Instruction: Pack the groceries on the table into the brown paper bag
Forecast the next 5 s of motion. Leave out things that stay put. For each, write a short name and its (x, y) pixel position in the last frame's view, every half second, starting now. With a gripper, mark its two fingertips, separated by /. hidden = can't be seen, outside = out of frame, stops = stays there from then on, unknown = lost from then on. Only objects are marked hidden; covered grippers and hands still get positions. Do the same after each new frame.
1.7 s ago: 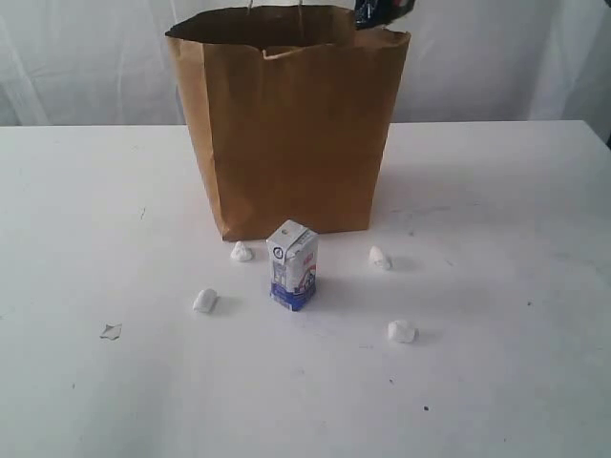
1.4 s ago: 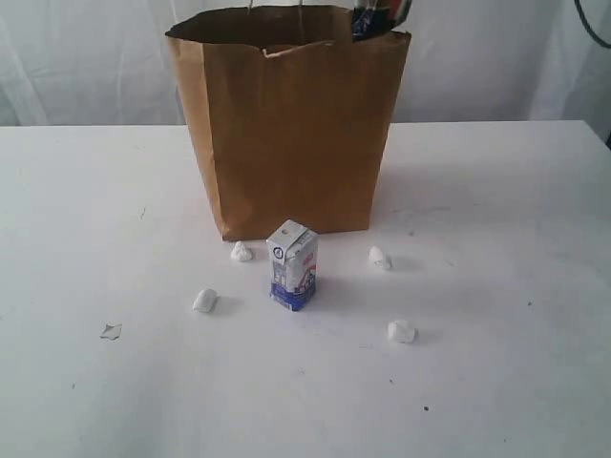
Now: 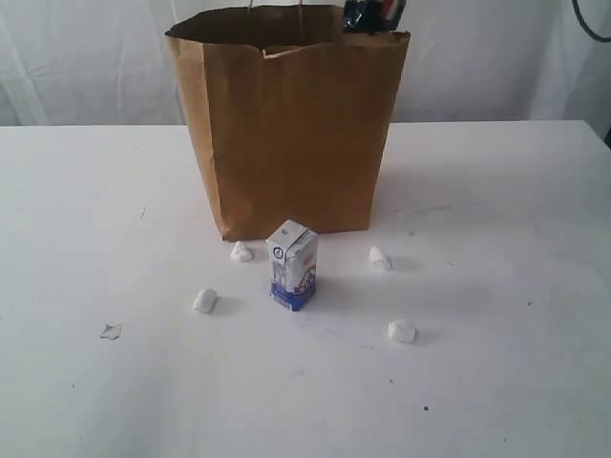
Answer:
spaghetti packet: (372, 14) (375, 14) (377, 14) (376, 17) (372, 21) (363, 25) (334, 28) (326, 30) stops
robot's right gripper: outside outside outside outside outside outside outside (339, 2)/outside outside outside outside

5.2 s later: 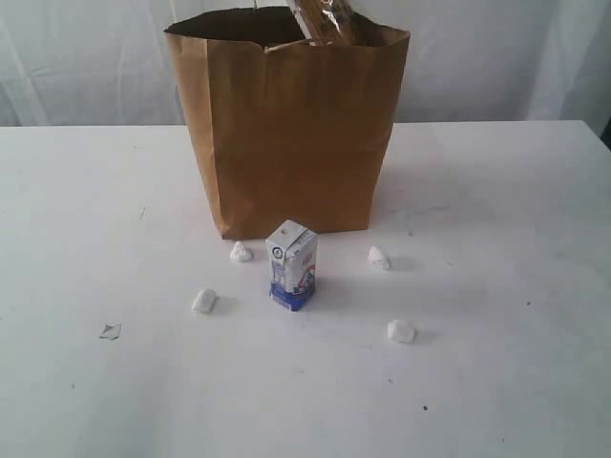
blue and white milk carton: (293, 265) (293, 265) (293, 265) (293, 265) (293, 265) (293, 265) (290, 264) (285, 263) (275, 262) (303, 252) (354, 143)
robot's right gripper: outside outside outside (530, 154)/(530, 154) (538, 148)/(538, 148) (350, 297)/(389, 257) (294, 279)/(340, 229) (287, 259)/(315, 231) (269, 256)/(290, 234) (294, 242)/(318, 219) (352, 115)/(384, 103)

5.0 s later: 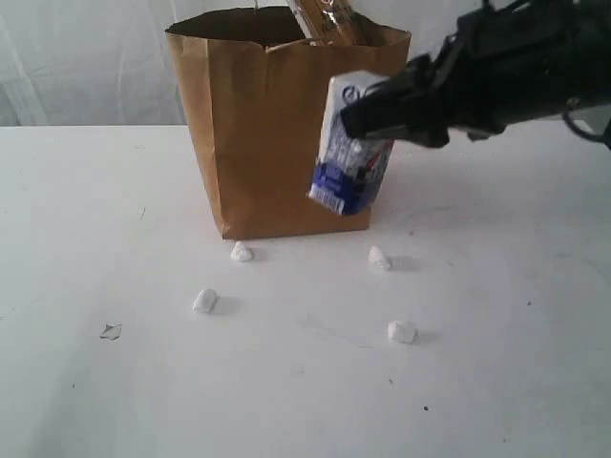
blue and white milk carton: (354, 143) hidden hidden hidden hidden (354, 18) (366, 8) (369, 25) (377, 35) stops
robot's right gripper: (352, 115)/(384, 103) outside outside outside outside outside outside outside outside outside outside

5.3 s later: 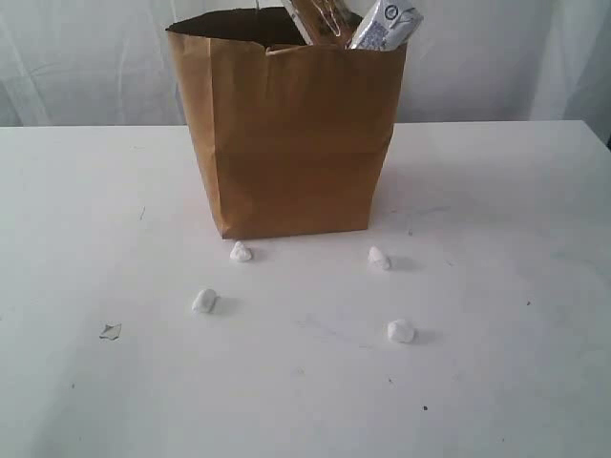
robot's right gripper: outside outside outside outside outside outside (515, 190)/(515, 190) (573, 244)/(573, 244) (420, 263)/(423, 262) (376, 305)/(411, 288) (380, 332)/(414, 313)

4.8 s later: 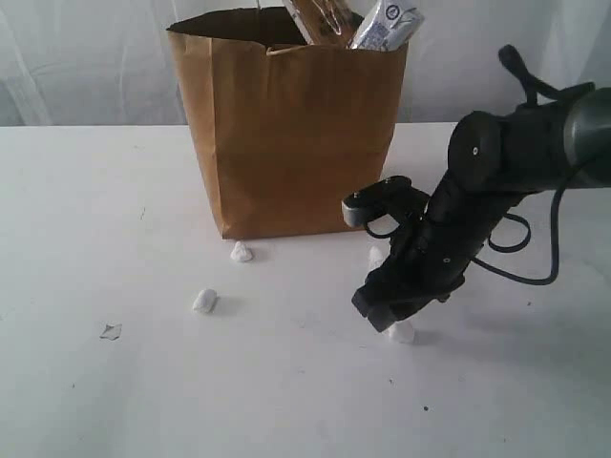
robot's right gripper: (378, 323)/(412, 304) (385, 336)/(412, 321) (401, 345)/(407, 343) (333, 239)/(338, 239) outside (315, 6)/(319, 7) outside/(326, 7) outside outside (398, 43)/(419, 26) (418, 195)/(436, 185)

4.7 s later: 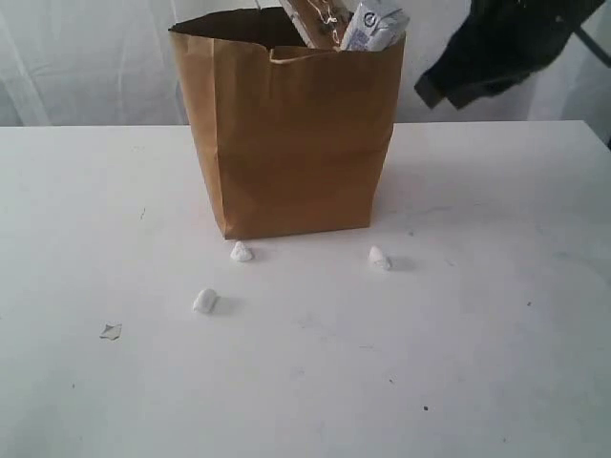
robot's right gripper: (452, 99)/(472, 87) (393, 214)/(422, 199) (362, 247)/(396, 232) (368, 263)/(384, 254) (410, 284)/(413, 283) (229, 89)/(231, 90) outside (288, 11)/(291, 10) (293, 17)/(328, 7) outside outside

